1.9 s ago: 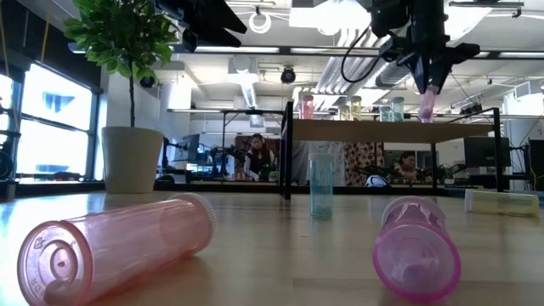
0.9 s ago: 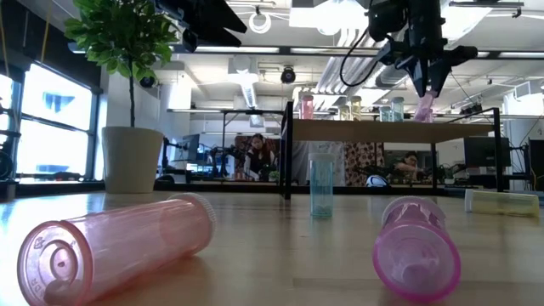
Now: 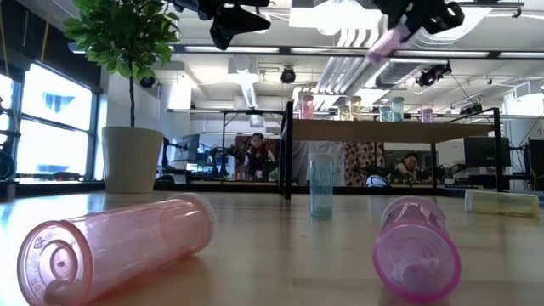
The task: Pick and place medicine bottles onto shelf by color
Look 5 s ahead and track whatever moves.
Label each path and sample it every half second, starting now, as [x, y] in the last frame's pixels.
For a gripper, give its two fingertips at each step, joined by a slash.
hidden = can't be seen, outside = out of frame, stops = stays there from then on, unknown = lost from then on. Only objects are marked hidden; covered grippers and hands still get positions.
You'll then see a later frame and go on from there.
purple medicine bottle: [388, 43] [337, 14] [307, 9] [296, 4] [296, 4] [296, 3] [297, 8] [298, 9] [294, 20] [283, 7] hidden
robot's left gripper: [273, 29]/[273, 11] [295, 27]/[297, 6] [298, 26]/[300, 5] [296, 25]/[294, 2] [296, 22]/[295, 4] [296, 18]/[295, 8] [295, 20]/[295, 9] [294, 27]/[295, 17] [289, 30]/[292, 24] [275, 19]/[280, 15] [271, 10]/[276, 7]
robot's right gripper: [394, 32]/[404, 41] outside/[354, 11] outside/[325, 10] outside/[314, 5] outside/[315, 5] outside/[316, 4] outside/[314, 15] outside/[312, 18] outside/[314, 12] outside outside

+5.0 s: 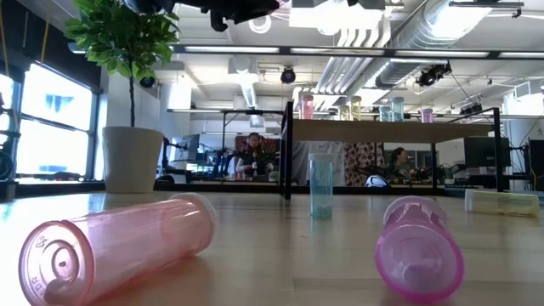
purple medicine bottle: hidden hidden hidden hidden hidden hidden hidden hidden [434, 54] [437, 72] [441, 90]
robot's right gripper: outside outside/[295, 0] outside/[292, 3] outside outside outside/[292, 3] outside/[338, 3] [398, 34]/[407, 36] [428, 45]/[439, 44] [436, 73]/[447, 72] [435, 90]/[446, 89]

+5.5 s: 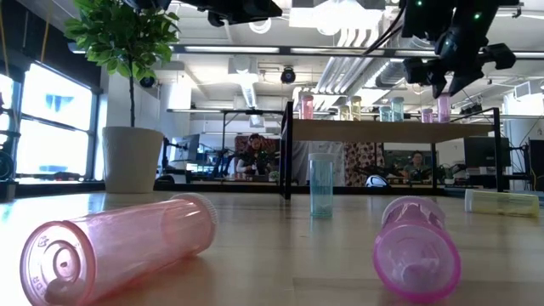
robot's left gripper: [267, 16]/[280, 14] [267, 15]/[280, 15] [267, 15]/[280, 15] [267, 15]/[280, 15] [267, 15]/[280, 15] [267, 15]/[280, 15] [267, 15]/[280, 15] [267, 15]/[280, 15] [262, 28]/[273, 28] [256, 46]/[264, 40] [241, 46]/[241, 32]
robot's right gripper: [437, 98]/[448, 97] [429, 107]/[440, 105] [439, 107]/[450, 105] [436, 106]/[448, 105] [435, 110]/[450, 108] [435, 109]/[452, 107] [431, 101]/[446, 99] [428, 81]/[443, 79] [410, 72]/[424, 73] [390, 59]/[402, 66] [389, 39]/[402, 51]

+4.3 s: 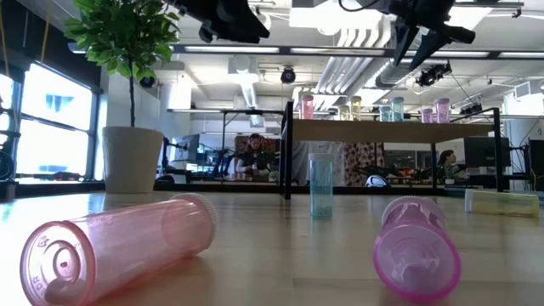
tall blue medicine bottle: [321, 185] [321, 185] [321, 185] [321, 185] [321, 185] [321, 185] [321, 185] [321, 185] [317, 181] [321, 156] [352, 95]
robot's left gripper: [259, 40]/[269, 37] [249, 49]/[253, 37] [226, 38]/[223, 20] [209, 22]/outside [174, 40]/[162, 13] [163, 38]/[149, 10] [164, 38]/[150, 11] [166, 39]/[153, 12] [165, 39]/[152, 14] [164, 41]/[151, 15] [172, 42]/[161, 21]
robot's right gripper: [397, 67]/[410, 72] [388, 43]/[400, 53] [389, 45]/[405, 58] [378, 44]/[395, 65] [335, 68]/[343, 87] [312, 115]/[320, 124] [314, 153]/[323, 155] [317, 162]/[323, 163] [315, 163]/[320, 164] [312, 139]/[318, 143] [336, 69]/[344, 75]

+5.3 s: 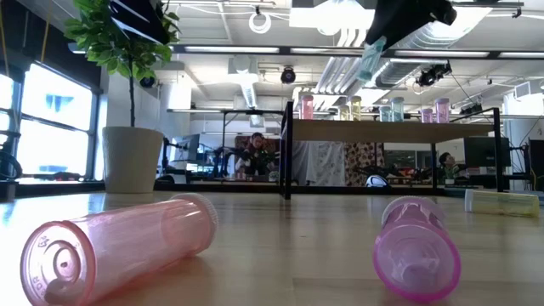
tall blue medicine bottle: [371, 59] [399, 61] [420, 66] [409, 86] [408, 96] [405, 97] [402, 101] [404, 101] [412, 95] [419, 89] [421, 89]
robot's left gripper: [178, 46]/[170, 28] [211, 53]/[212, 41] [228, 54]/[234, 45] [227, 59]/[236, 51] stops
robot's right gripper: [368, 45]/[376, 50] [395, 37]/[402, 41] [420, 57]/[425, 59] [406, 77]/[410, 78] [403, 90]/[408, 90] [401, 90]/[407, 90] [397, 95]/[404, 94] [398, 96]/[405, 94] [404, 97]/[412, 96] [422, 68]/[431, 68] [407, 81]/[415, 82]

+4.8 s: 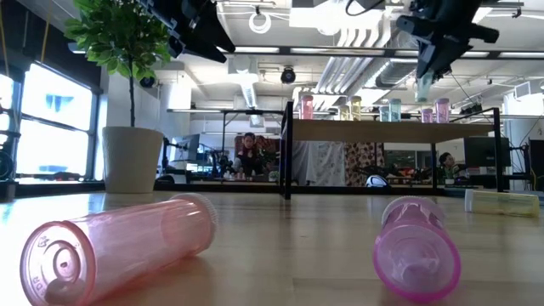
tall blue medicine bottle: [424, 85] [415, 96] [408, 105] [407, 106] [409, 106] stops
robot's right gripper: [421, 78]/[430, 78] [402, 94]/[409, 94] [404, 97]/[410, 97] [402, 100]/[409, 100] [402, 100]/[411, 99] [401, 100]/[412, 99] [403, 95]/[416, 94] [404, 83]/[417, 83] [435, 68]/[444, 68] [441, 92]/[442, 92] [431, 111]/[431, 111]

